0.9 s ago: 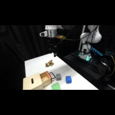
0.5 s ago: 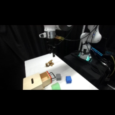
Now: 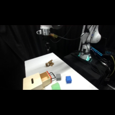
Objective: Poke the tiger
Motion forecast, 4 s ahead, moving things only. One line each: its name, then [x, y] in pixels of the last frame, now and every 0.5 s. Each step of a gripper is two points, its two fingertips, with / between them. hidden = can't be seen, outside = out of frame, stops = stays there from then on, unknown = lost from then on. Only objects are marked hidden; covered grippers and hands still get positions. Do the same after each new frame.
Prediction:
black robot gripper: [48, 53]/[48, 52] [45, 51]/[45, 50] [45, 53]/[45, 53] [47, 56]/[46, 56] [49, 59]/[48, 59] [50, 63]/[49, 62] [49, 64]/[49, 64] [47, 58]/[47, 58] [47, 52]/[47, 52]

